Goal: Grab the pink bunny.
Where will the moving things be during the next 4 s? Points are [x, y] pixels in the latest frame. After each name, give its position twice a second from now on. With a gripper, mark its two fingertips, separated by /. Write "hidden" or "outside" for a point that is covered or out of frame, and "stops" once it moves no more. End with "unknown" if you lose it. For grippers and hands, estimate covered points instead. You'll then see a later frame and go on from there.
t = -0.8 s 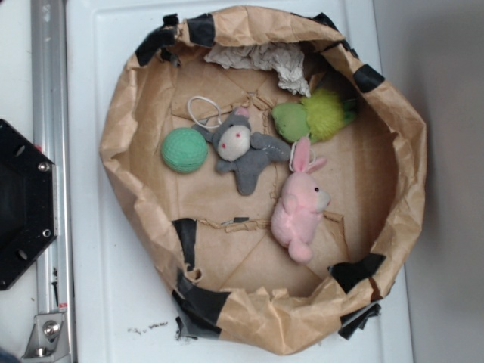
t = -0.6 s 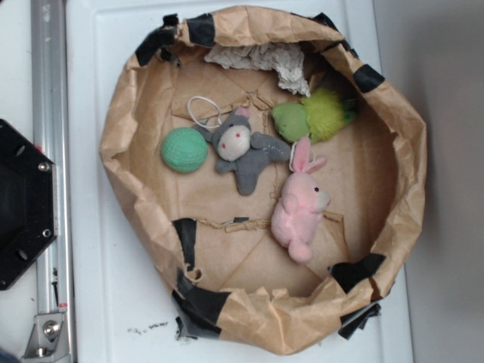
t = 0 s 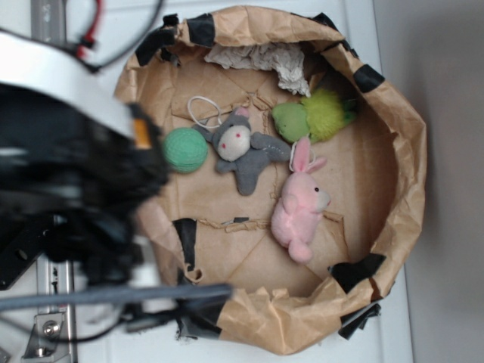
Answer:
pink plush bunny: [300, 206] [301, 207] [303, 209] [307, 209] [309, 209] [309, 209] [309, 209] [304, 212] [280, 213]
black robot gripper: [125, 208]/[165, 185] [250, 202]/[293, 186] [271, 210]/[321, 191] [279, 204]/[327, 198] [291, 198]/[346, 209] [255, 182]/[313, 176] [253, 188]/[296, 163] [272, 204]/[312, 189] [264, 209]/[297, 206]

